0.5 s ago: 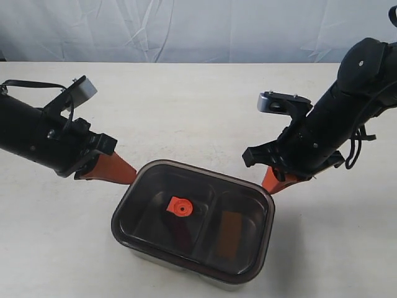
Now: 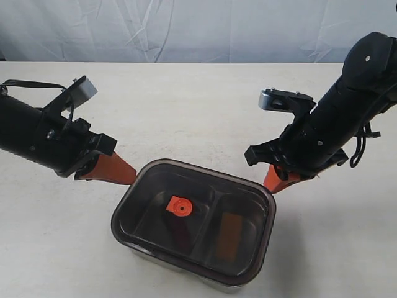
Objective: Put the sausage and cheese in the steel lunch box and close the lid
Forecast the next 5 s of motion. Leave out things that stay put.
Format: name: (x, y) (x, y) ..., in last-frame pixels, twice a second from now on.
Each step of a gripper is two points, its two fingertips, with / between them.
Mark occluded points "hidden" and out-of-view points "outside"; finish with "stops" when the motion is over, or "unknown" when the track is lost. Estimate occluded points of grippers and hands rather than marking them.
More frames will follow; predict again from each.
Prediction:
robot's left gripper: (136, 179)/(136, 179) (136, 179)/(136, 179) (136, 179)/(136, 179) (140, 182)/(140, 182) (140, 181)/(140, 181) (138, 172)/(138, 172) (138, 172)/(138, 172) (136, 182)/(136, 182) (161, 236)/(161, 237) (162, 190)/(162, 190) (164, 203)/(165, 203)
robot's right gripper: (265, 191)/(265, 191) (272, 197)/(272, 197) (287, 181)/(287, 181) (275, 194)/(275, 194) (257, 254)/(257, 254) (254, 264)/(254, 264) (251, 267)/(251, 267) (249, 263)/(249, 263) (248, 267)/(248, 267) (243, 201)/(243, 201) (240, 217)/(240, 217)

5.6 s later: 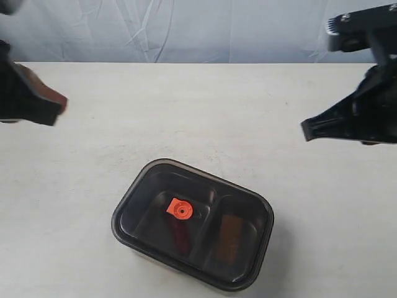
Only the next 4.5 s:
robot's left gripper: (71, 109)/(71, 109) outside outside outside outside stops
robot's right gripper: (342, 129)/(342, 129) outside outside outside outside outside outside outside stops

